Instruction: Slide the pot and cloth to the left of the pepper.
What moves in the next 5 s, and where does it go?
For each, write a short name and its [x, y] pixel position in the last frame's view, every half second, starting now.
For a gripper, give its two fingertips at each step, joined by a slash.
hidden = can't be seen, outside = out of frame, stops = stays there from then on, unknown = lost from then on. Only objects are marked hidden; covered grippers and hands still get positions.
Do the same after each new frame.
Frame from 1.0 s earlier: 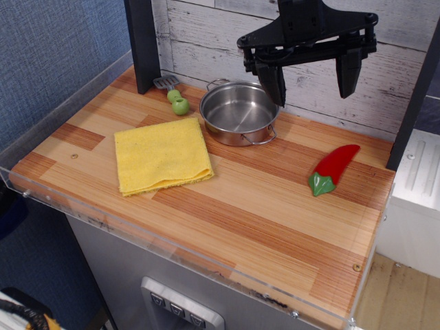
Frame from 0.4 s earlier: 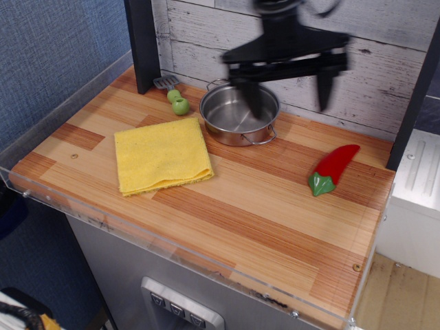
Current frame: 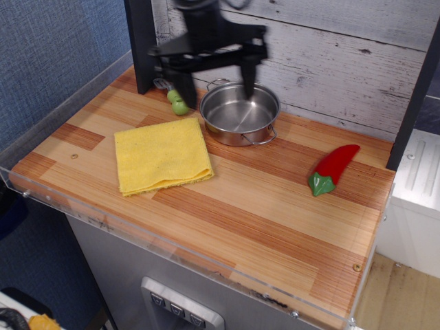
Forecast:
yellow cloth: [162, 156] [162, 156] [162, 156] [164, 155] [166, 153] [189, 164] [235, 181] [264, 203] [270, 219] [261, 223] [259, 224]
steel pot: [240, 113] [240, 113] [240, 113] [240, 113] [240, 113] [260, 119] [309, 133] [342, 142] [346, 144] stops
red chili pepper: [332, 169] [332, 169] [332, 169] [332, 169] [332, 169] [332, 169] [341, 173] [368, 196] stops
black gripper: [192, 109]/[249, 98] [159, 117]/[211, 112] [144, 135]/[193, 132] [158, 164]/[204, 161] [160, 162]/[206, 159] [183, 173]/[230, 170] [229, 189]/[279, 188] [257, 211]/[310, 214] [263, 228]/[317, 232] [248, 226]/[304, 225] [252, 181]/[311, 171]

